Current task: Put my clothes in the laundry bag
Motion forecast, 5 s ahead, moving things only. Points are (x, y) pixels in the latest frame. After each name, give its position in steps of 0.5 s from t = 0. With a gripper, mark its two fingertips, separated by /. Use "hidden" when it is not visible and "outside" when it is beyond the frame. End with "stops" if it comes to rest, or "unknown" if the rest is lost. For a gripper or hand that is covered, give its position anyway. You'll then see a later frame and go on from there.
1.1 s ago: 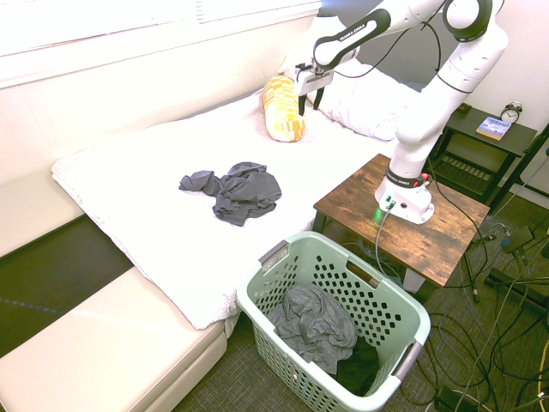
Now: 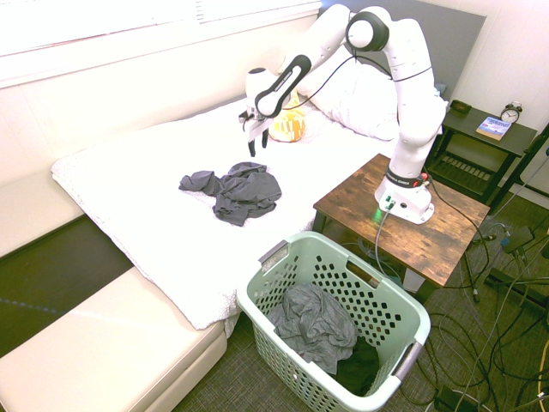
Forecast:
dark gray shirt: (237, 192) (236, 193) (235, 194) (234, 194) (234, 194) (235, 194) (234, 193) (241, 202) (260, 221) (279, 241) (291, 256)
robot gripper: (253, 156)/(264, 148) (245, 188)/(255, 176) (239, 200)/(247, 189) (236, 201)/(242, 192) (237, 199)/(241, 194) (239, 197)/(241, 194) (236, 187)/(239, 184) (250, 193)/(252, 190) (287, 224)/(287, 221) (323, 256)/(323, 252) (345, 284)/(344, 280)

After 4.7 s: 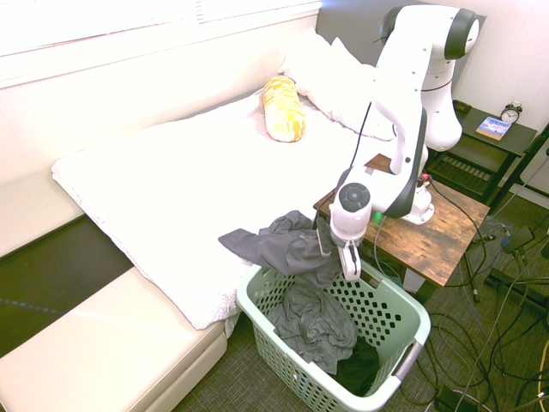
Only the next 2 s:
dark gray shirt: (288, 250) (293, 261) (294, 265) (295, 294) (301, 309)
robot gripper: (341, 270)/(340, 266) (348, 295)/(347, 291) (348, 304)/(345, 297) (342, 310)/(334, 288) (303, 278)/(301, 257)

